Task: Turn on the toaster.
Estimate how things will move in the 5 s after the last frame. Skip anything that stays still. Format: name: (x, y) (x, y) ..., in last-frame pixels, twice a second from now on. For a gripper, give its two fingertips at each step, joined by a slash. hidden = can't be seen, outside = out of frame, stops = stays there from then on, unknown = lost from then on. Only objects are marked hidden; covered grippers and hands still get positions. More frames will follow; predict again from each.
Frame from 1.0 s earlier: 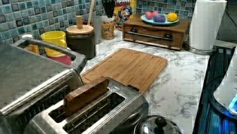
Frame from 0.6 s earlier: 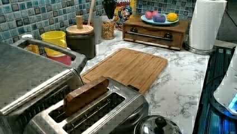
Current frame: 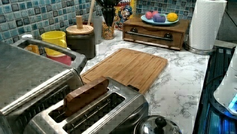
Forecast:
brown toast slice: (87, 100) (87, 100) (87, 100) (87, 100) (87, 100) (87, 100) (87, 100) (87, 100) (87, 100) (88, 104) (87, 110)
black robot gripper: (109, 26)/(110, 26) (113, 36)/(114, 35) (116, 41)/(117, 40) (126, 52)/(127, 51) (139, 67)/(141, 66) (138, 76)/(140, 74) (129, 77)/(131, 76) (128, 81)/(130, 80) (131, 90)/(134, 88) (131, 95)/(134, 93) (129, 102)/(131, 101)

